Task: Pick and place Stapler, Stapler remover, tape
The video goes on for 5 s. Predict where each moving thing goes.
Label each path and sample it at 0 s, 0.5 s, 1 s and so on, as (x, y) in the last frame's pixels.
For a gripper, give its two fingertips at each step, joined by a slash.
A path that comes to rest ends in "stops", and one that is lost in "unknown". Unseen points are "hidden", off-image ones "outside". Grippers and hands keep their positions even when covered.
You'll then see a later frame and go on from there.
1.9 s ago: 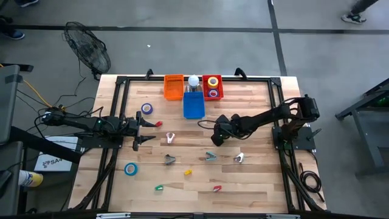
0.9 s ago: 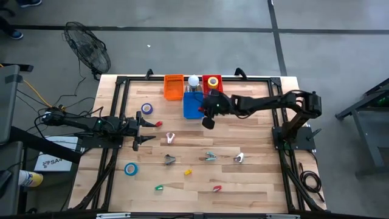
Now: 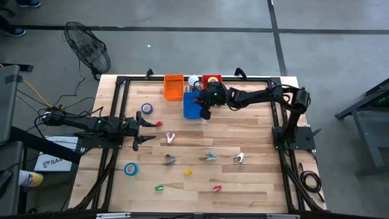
small red stapler: (198, 101) (198, 102) (198, 106) (198, 108) (195, 112) (192, 113) stops
robot's right gripper: (195, 103)/(195, 101) (196, 104)/(196, 101) (196, 108)/(197, 105) (196, 111)/(197, 108) (196, 113)/(197, 107) (198, 112)/(199, 106) (209, 111)/(211, 105) (227, 121)/(228, 114) (232, 125)/(233, 118) (236, 140)/(236, 133) (242, 154)/(240, 147)

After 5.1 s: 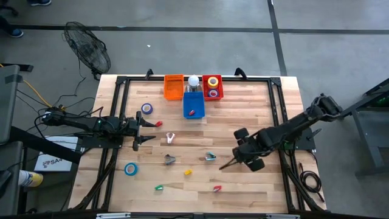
white staple remover: hidden (239, 158) (239, 158) hidden hidden hidden hidden hidden (224, 142) (219, 123) (215, 122)
robot's right gripper: (244, 155)/(241, 148) (251, 153)/(246, 147) (247, 157)/(242, 152) (244, 157)/(239, 152) (242, 158)/(239, 154) (241, 159)/(236, 154) (239, 160)/(234, 155) (236, 161)/(234, 158) (225, 143)/(225, 140) (220, 123)/(221, 121) (219, 123)/(220, 120)

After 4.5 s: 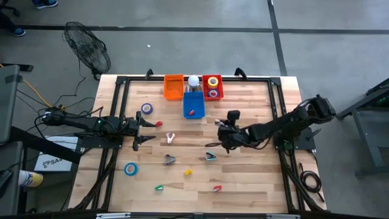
white staple remover: (219, 123) (215, 122) (210, 120) (198, 119) (182, 119) (180, 120) (180, 122) (180, 125) (180, 126) (179, 126) (176, 119)
robot's left gripper: (156, 127)/(156, 137) (156, 127)/(156, 136) (155, 120)/(156, 130) (156, 117)/(158, 128) (166, 116)/(168, 126) (176, 117)/(178, 127) (179, 119)/(181, 129) (180, 121)/(182, 131) (180, 124)/(181, 129) (180, 125)/(181, 129) (176, 116)/(178, 120)
robot's right gripper: (220, 123)/(221, 121) (219, 123)/(220, 120) (213, 121)/(213, 118) (198, 121)/(198, 118) (181, 121)/(182, 117) (180, 122)/(180, 119) (180, 128)/(179, 124) (181, 127)/(181, 124) (181, 127)/(180, 124) (181, 128)/(181, 124) (186, 124)/(187, 116)

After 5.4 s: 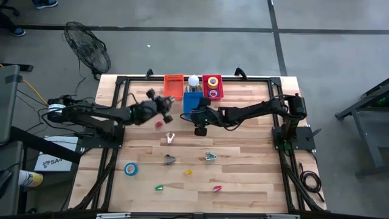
white staple remover: (171, 99) (165, 87) (165, 86) hidden hidden (175, 90) stops
robot's left gripper: (171, 97)/(173, 100) (163, 84)/(166, 86) (167, 84)/(169, 86) (170, 86)/(172, 89) (170, 86)/(174, 90) (169, 82)/(174, 88) (164, 87)/(168, 93) (165, 99)/(169, 106) (169, 106)/(173, 114) (170, 110)/(174, 118) (170, 111)/(173, 119)
robot's right gripper: (191, 117)/(193, 110) (199, 109)/(201, 102) (207, 109)/(208, 102) (212, 114)/(213, 107) (213, 115)/(214, 108) (214, 115)/(215, 108) (217, 117)/(218, 110) (224, 128)/(224, 121) (222, 146)/(222, 138) (218, 160)/(218, 152) (212, 161)/(212, 154)

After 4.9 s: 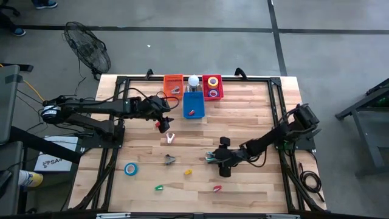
teal staple remover: (210, 156) (210, 160) (208, 132) (206, 117) (195, 113) (187, 108) (181, 106) (179, 103) stops
robot's left gripper: (170, 111)/(174, 119) (170, 111)/(173, 119) (172, 103)/(175, 113) (171, 102)/(174, 111) (175, 102)/(178, 111) (174, 98)/(177, 107) (175, 99)/(176, 108) (175, 101)/(176, 110) (175, 99)/(176, 108) stops
robot's right gripper: (212, 162)/(212, 154) (213, 158)/(212, 155) (208, 131)/(208, 128) (207, 119)/(207, 116) (196, 114)/(196, 110) (187, 111)/(186, 108) (181, 108)/(181, 105) (180, 105)/(180, 102) stops

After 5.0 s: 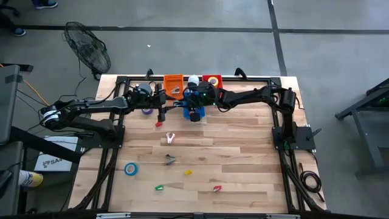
teal staple remover: (178, 103) (178, 103) (178, 103) (173, 95) (169, 88) (168, 86) (171, 92) stops
robot's left gripper: (176, 99)/(177, 106) (176, 102)/(177, 106) (176, 102)/(177, 105) (169, 92)/(170, 95) (165, 87)/(167, 89) (167, 86)/(169, 89) (166, 85)/(172, 90) (165, 83)/(171, 89) (162, 93)/(167, 100) (161, 102)/(166, 109) (163, 107)/(168, 114)
robot's right gripper: (179, 106)/(178, 103) (179, 106)/(178, 103) (179, 107)/(179, 101) (183, 107)/(184, 97) (184, 105)/(185, 95) (184, 105)/(186, 95) (188, 104)/(189, 95) (198, 104)/(200, 94) (204, 110)/(205, 101) (212, 122)/(213, 112) (216, 139)/(216, 129)

